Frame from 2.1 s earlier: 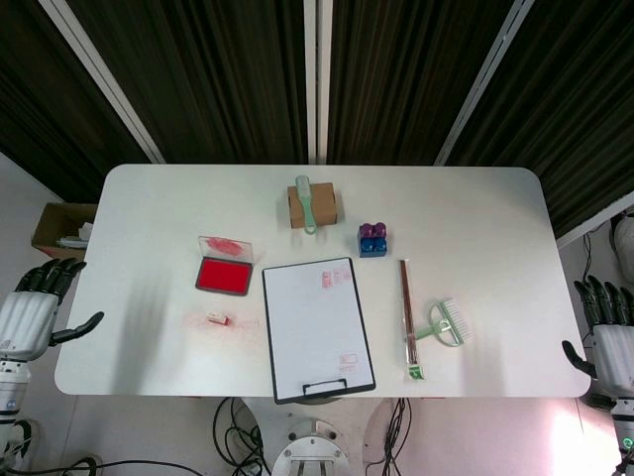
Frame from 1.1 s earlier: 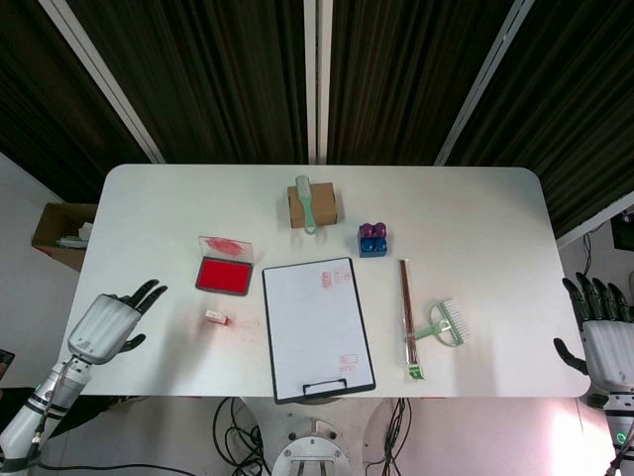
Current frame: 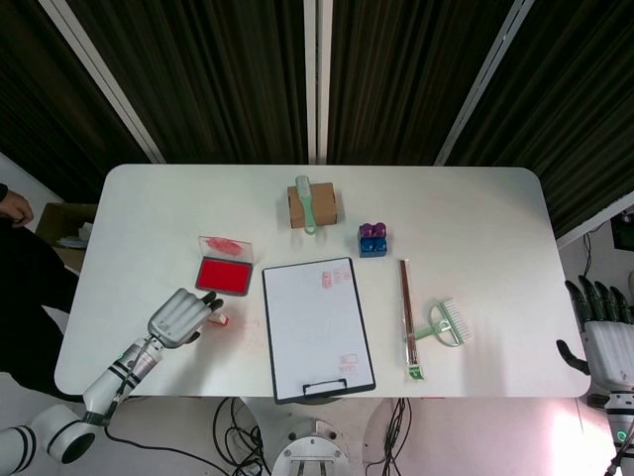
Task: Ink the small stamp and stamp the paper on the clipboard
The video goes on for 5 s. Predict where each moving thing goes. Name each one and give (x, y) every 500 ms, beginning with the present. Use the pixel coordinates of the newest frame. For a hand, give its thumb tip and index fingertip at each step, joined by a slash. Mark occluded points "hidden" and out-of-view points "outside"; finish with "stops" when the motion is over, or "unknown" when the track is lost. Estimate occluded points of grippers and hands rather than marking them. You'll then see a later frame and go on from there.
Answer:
small white and red stamp: (218, 318) (218, 318) (218, 319) (218, 319) (218, 319) (218, 319) (224, 305) (235, 283) (235, 273) (231, 272) (229, 272)
left robot hand: (198, 334)/(222, 301) (207, 330)/(226, 303) (211, 328)/(227, 305) (213, 326)/(226, 306) (215, 324)/(225, 310) (217, 323)/(223, 312) (224, 310)/(230, 300) (236, 290)/(243, 280) (237, 279)/(242, 268) (233, 278)/(237, 265) (231, 278)/(234, 265)
human hand: (22, 218)/(30, 220) (31, 212)/(43, 210) (34, 240)/(49, 239) (22, 277)/(35, 280) (9, 278)/(17, 283) (2, 249)/(6, 253) outside outside outside (11, 255)/(18, 260) (14, 248)/(18, 251)

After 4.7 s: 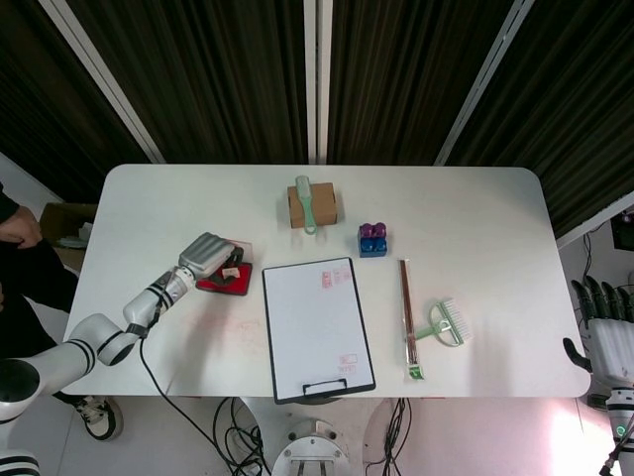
small white and red stamp: (230, 272) (229, 272) (230, 272) (243, 279) (276, 287) (280, 274) (279, 270) (280, 272) (280, 272) (280, 269) (271, 275)
left robot hand: (232, 278)/(236, 265) (230, 279)/(233, 265) (232, 278)/(234, 265) (244, 285)/(247, 272) (278, 293)/(281, 279) (282, 280)/(285, 267) (281, 276)/(283, 263) (283, 278)/(285, 265) (283, 278)/(285, 266) (282, 275)/(284, 262) (273, 281)/(275, 268)
human hand: (21, 240)/(22, 246) (9, 256)/(15, 255) (1, 296)/(7, 298) (11, 270)/(25, 268) (3, 255)/(9, 263) (0, 293)/(2, 301) (0, 318)/(1, 326) outside outside outside outside

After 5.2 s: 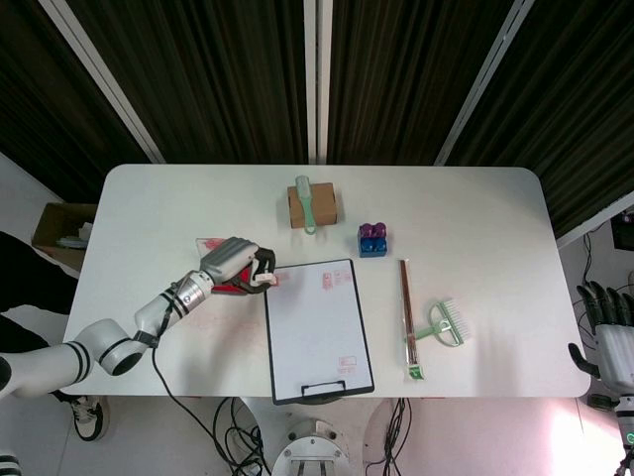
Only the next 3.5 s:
small white and red stamp: (266, 279) (223, 306) (205, 319) (202, 319) (201, 319) (198, 315) stops
left robot hand: (268, 285)/(270, 272) (226, 312)/(227, 299) (208, 325)/(209, 312) (205, 325)/(206, 312) (205, 325)/(207, 312) (203, 322)/(208, 310) (203, 323)/(210, 308) (202, 325)/(212, 304)

